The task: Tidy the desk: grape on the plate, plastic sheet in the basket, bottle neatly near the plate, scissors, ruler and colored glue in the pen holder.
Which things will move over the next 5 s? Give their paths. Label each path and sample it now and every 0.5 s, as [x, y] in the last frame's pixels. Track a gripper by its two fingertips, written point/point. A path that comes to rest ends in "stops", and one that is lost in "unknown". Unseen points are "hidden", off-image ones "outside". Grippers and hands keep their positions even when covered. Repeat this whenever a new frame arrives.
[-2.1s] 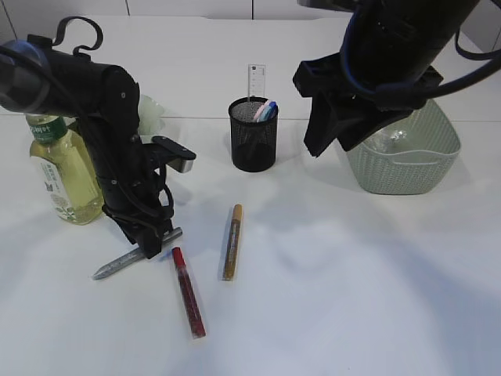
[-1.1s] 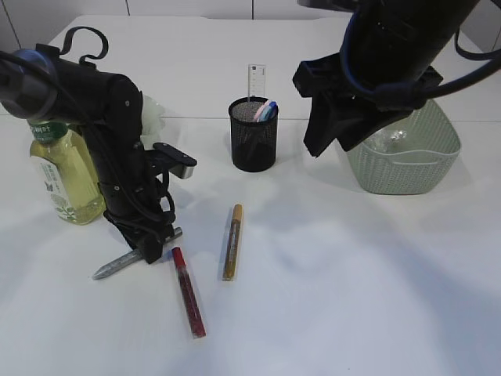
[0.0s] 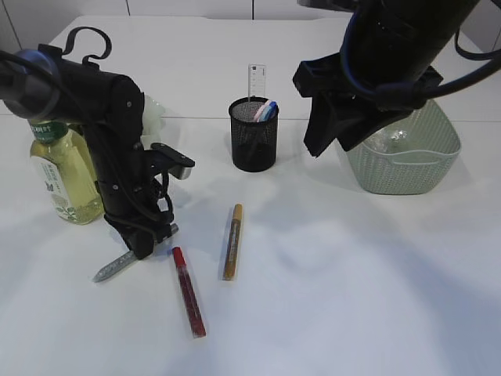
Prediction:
silver glitter glue pen: [136, 253] [142, 237] [153, 237] [182, 169] [208, 105] [226, 63] [245, 64] [250, 74] [255, 89] [259, 113] [261, 128]
robot's left gripper: [140, 249]/[143, 252] [146, 231]/[151, 234] [157, 229]/[163, 231] [176, 183]/[181, 184] [206, 95]/[212, 96] [228, 58]/[234, 59] [247, 55]/[252, 56] [252, 68]/[257, 69] [253, 75]/[260, 76] [249, 84]/[264, 87] [237, 84]/[253, 86]
robot's right gripper: [313, 147]/[342, 144] [314, 148]/[341, 143] [323, 150]/[350, 144] [354, 156]/[381, 146] [388, 169]/[416, 154] [398, 175]/[426, 160] [393, 161]/[422, 146] [392, 160]/[421, 145] [393, 160]/[421, 145] [392, 159]/[421, 145] [393, 166]/[422, 153]

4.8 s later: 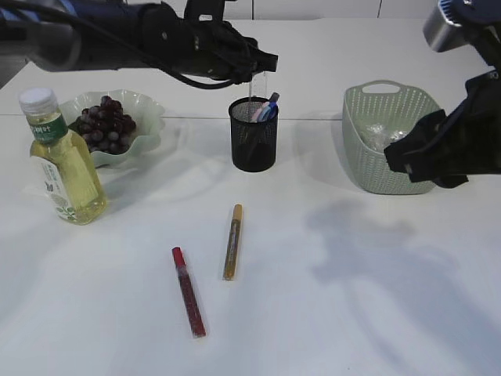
robot's left gripper: [245, 62]/[261, 64] [215, 142]/[233, 144] [219, 198]/[238, 201] [234, 206]/[253, 207] [231, 219]/[248, 221] [222, 216]/[238, 218] [223, 220]/[240, 222] [223, 221]/[241, 222] [224, 228]/[243, 229] stops
robot's right gripper: [392, 159]/[421, 145] [397, 195]/[428, 185] [414, 251]/[446, 242] [420, 276]/[452, 267] [423, 282]/[455, 272] stops

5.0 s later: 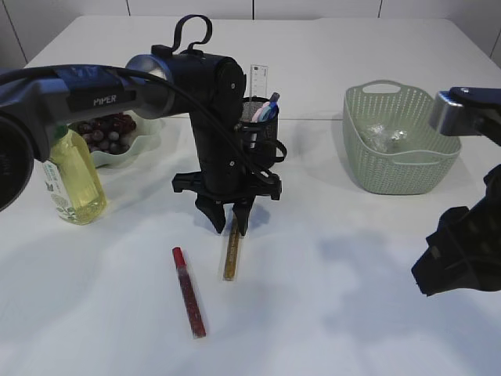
gold glitter glue pen: [233, 242] [233, 242] [231, 242] [230, 241] [225, 224] [226, 181] [260, 134] [269, 59] [248, 41] [249, 70] [247, 83]
robot's left gripper: [224, 227]/[242, 229] [224, 227]/[242, 229] [226, 234]/[242, 236] [228, 233]/[235, 234] [230, 214]/[236, 215] [223, 163]/[229, 164] [256, 140]/[262, 140] [262, 33]/[268, 33] [248, 42]/[253, 43] [249, 60]/[254, 61] [248, 65]/[254, 65]
robot's right gripper: [423, 282]/[455, 273] [423, 282]/[455, 273] [423, 281]/[455, 272] [422, 280]/[454, 271] [422, 279]/[454, 270] [415, 267]/[447, 259] [414, 266]/[446, 258] [423, 264]/[455, 254] [420, 257]/[451, 248] [419, 256]/[451, 247] [416, 251]/[448, 242]

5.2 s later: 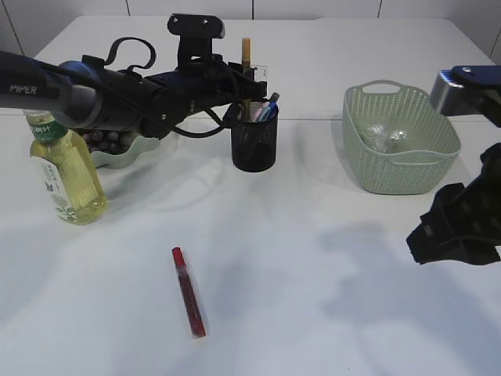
gold glitter glue pen: [246, 88] [249, 104] [252, 120] [254, 126] stops
robot's left gripper: [245, 75]/[252, 76] [238, 76]/[256, 79] [177, 61]/[200, 62] [149, 153]/[179, 152] [136, 245]/[168, 241] [161, 268]/[190, 260] [171, 291]/[199, 284] [172, 278]/[198, 271] [179, 287]/[200, 280] [178, 291]/[199, 285] [179, 294]/[199, 289]
robot's right gripper: [416, 251]/[448, 242] [416, 251]/[448, 242] [419, 256]/[451, 246] [423, 280]/[455, 271] [422, 293]/[454, 285] [438, 320]/[470, 310] stops

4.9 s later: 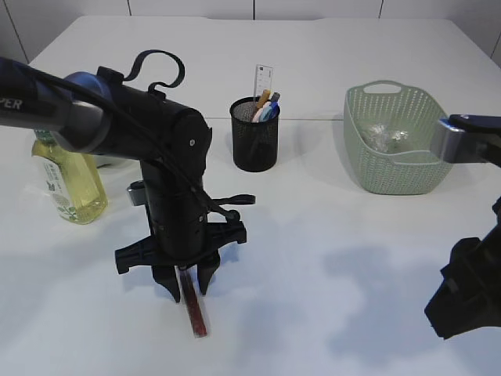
red glitter glue pen: [189, 292] [191, 292] [194, 291] [183, 290] [169, 289] [183, 294] [196, 216] [209, 134] [222, 53] [249, 30] [248, 53]
robot's left gripper: [179, 294]/[199, 288] [183, 292]/[201, 287] [189, 289]/[199, 286] [184, 284]/[190, 283] [163, 283]/[169, 284] [178, 293]/[183, 295] [195, 252]/[200, 254] [208, 174]/[214, 175] [219, 65]/[224, 65] [249, 39]/[254, 39] [245, 56]/[249, 56]
robot's right gripper: [438, 324]/[470, 312] [438, 324]/[470, 312] [438, 324]/[470, 312] [438, 324]/[470, 312] [439, 325]/[471, 314] [454, 322]/[489, 314] [458, 320]/[494, 313] [462, 311]/[498, 303] [454, 284]/[489, 276] [449, 261]/[483, 252] [452, 259]/[487, 250]

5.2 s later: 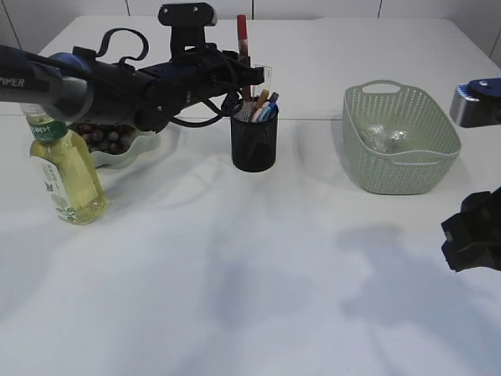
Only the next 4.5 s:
red glitter glue pen: [245, 65] [246, 69] [255, 128] stops
robot's left gripper: [243, 64]/[247, 64] [244, 67]/[249, 67] [240, 69]/[254, 69] [194, 64]/[210, 65] [105, 30]/[128, 31] outside outside stops
robot's right gripper: [452, 259]/[487, 250] [449, 253]/[483, 244] [448, 252]/[482, 243] [448, 251]/[483, 243] [468, 277]/outside [486, 301]/outside [477, 239]/outside outside outside outside

